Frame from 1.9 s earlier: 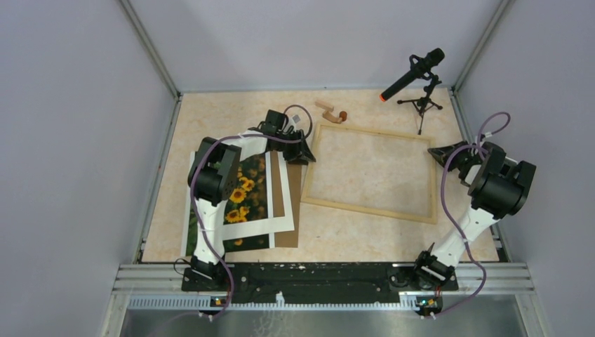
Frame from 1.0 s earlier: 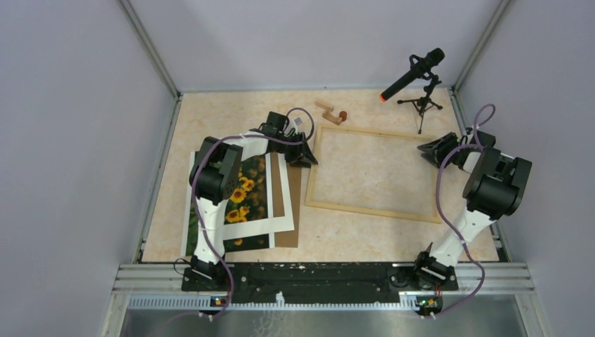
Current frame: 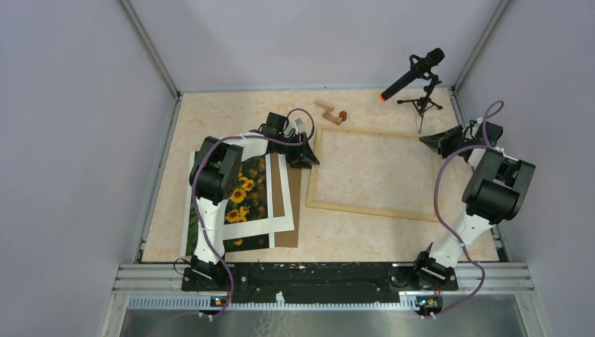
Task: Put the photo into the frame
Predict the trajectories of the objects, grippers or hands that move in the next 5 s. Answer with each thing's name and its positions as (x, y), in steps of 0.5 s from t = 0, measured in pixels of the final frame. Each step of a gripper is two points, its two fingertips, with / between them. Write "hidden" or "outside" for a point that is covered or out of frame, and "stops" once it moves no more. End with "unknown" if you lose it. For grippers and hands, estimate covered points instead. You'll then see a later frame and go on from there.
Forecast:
clear plastic sheet: (376, 171) (377, 169) (369, 149) (350, 133) (359, 148) (368, 162) (372, 169) (373, 171) stops
robot's left gripper: (312, 167)/(319, 163) (315, 172)/(322, 166) (312, 176)/(320, 169) (281, 144)/(289, 135) (281, 146)/(289, 135) (298, 164)/(308, 152) (304, 165)/(316, 156) (310, 165)/(316, 160) (314, 170)/(316, 169) (319, 171)/(319, 171) (326, 174)/(326, 174)
robot's right gripper: (420, 139)/(420, 139) (422, 128)/(422, 128) (403, 91)/(403, 91) (372, 64)/(372, 64) (385, 101)/(385, 101) (401, 126)/(401, 126) (413, 142)/(413, 142) (416, 144)/(416, 144) (416, 143)/(416, 143) (418, 145)/(418, 145) (422, 142)/(422, 142)

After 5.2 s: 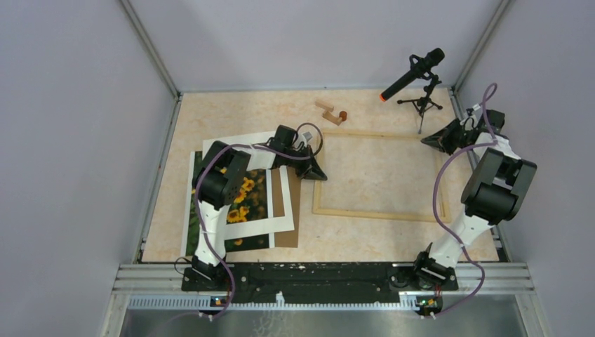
light wooden picture frame: (381, 175) (380, 175) (380, 175) (378, 174) (373, 174) stops
clear plastic sheet: (378, 173) (377, 173) (377, 173) (375, 173) (373, 173) (370, 172) (368, 171) (368, 171) (355, 154) (313, 121) (350, 166)
robot's left gripper: (327, 178)/(327, 178) (324, 179)/(324, 179) (323, 179)/(323, 179) (319, 178)/(321, 176) (313, 175)/(322, 171) (301, 161)/(315, 155) (305, 173)/(317, 166) (306, 174)/(318, 166) (300, 165)/(311, 157) (258, 145)/(269, 133) (274, 159)/(285, 147)
robot's right gripper: (423, 141)/(423, 141) (420, 139)/(420, 139) (418, 139)/(418, 139) (418, 140)/(418, 140) (417, 140)/(417, 140) (414, 142)/(415, 144) (401, 137)/(403, 141) (401, 138)/(404, 142) (379, 109)/(379, 109) (338, 76)/(338, 76) (384, 139)/(384, 139)

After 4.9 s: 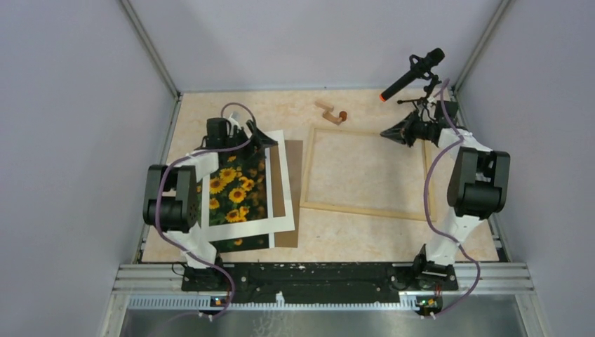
clear plastic sheet: (349, 166) (358, 169) (367, 172) stops
robot's left gripper: (266, 155)/(277, 143) (294, 163)/(305, 153) (302, 170)/(309, 163) stops
robot's right gripper: (381, 133)/(381, 133) (399, 149)/(399, 149) (403, 148)/(403, 148) (408, 148)/(408, 148) (408, 146)/(408, 146) (406, 149)/(406, 149) (405, 152)/(405, 152) (405, 145)/(406, 145) (405, 142)/(405, 142) (404, 139)/(404, 139) (405, 135)/(405, 135)

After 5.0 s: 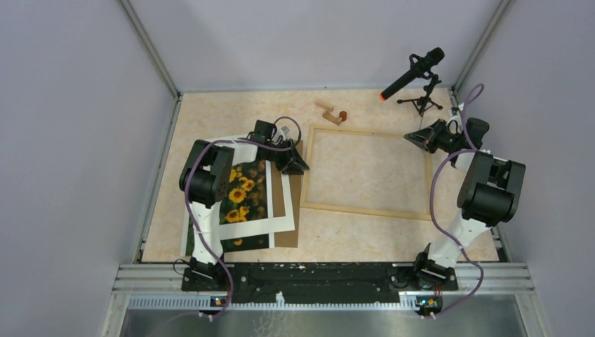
robot's left gripper: (304, 172)/(309, 168) (304, 172)/(309, 168) (304, 172)/(309, 168) (305, 172)/(309, 168) (305, 172)/(309, 168) (305, 172)/(309, 168) (305, 172)/(309, 168) (305, 172)/(309, 169) (305, 172)/(309, 169) (302, 174)/(313, 165) (288, 180)/(306, 183)
robot's right gripper: (405, 135)/(405, 135) (404, 133)/(404, 134) (405, 131)/(405, 131) (405, 131)/(405, 131) (405, 130)/(405, 130) (405, 129)/(405, 129) (405, 129)/(405, 129) (406, 128)/(406, 128) stops

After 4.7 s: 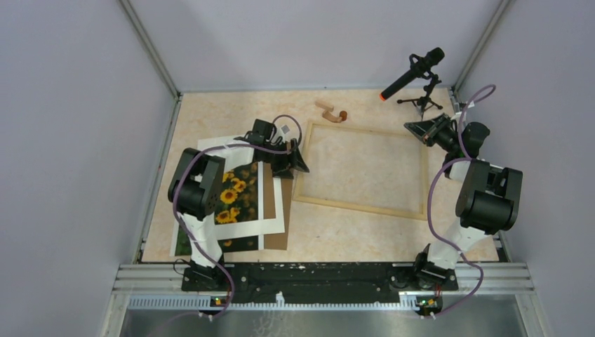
robot's left gripper: (294, 176)/(308, 170) (288, 183)/(306, 187) (295, 183)/(309, 178) (300, 188)/(311, 182) stops
robot's right gripper: (405, 123)/(405, 123) (405, 124)/(405, 124) (405, 124)/(405, 124) (403, 131)/(404, 131) (404, 135)/(411, 143) (402, 135)/(423, 145) (414, 127)/(441, 134) (408, 133)/(426, 142) (409, 133)/(426, 143) (408, 136)/(423, 146) (402, 131)/(423, 139)

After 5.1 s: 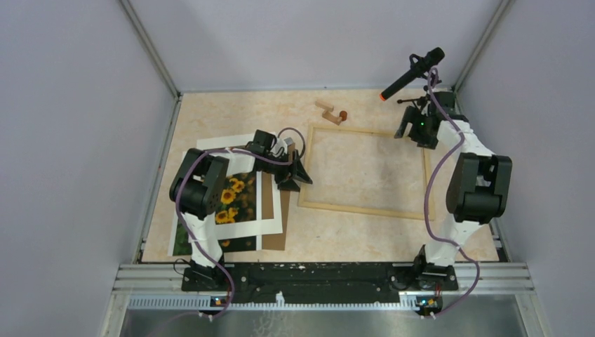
light wooden picture frame: (367, 171) (380, 176) stops
clear plastic sheet: (367, 171) (380, 176) stops
robot's left gripper: (301, 189)/(312, 182) (295, 189)/(311, 183) (239, 190)/(257, 176) (251, 199)/(267, 185) (268, 179)/(278, 167) (255, 182)/(272, 172) (230, 181)/(249, 168) stops
robot's right gripper: (396, 136)/(417, 144) (362, 147)/(382, 154) (290, 174)/(300, 179) (273, 162)/(283, 166) (287, 139)/(296, 143) (283, 186)/(297, 183) (281, 225)/(279, 197) (266, 231)/(263, 205) (263, 234)/(263, 211) (260, 234)/(260, 213) (260, 231)/(260, 217)

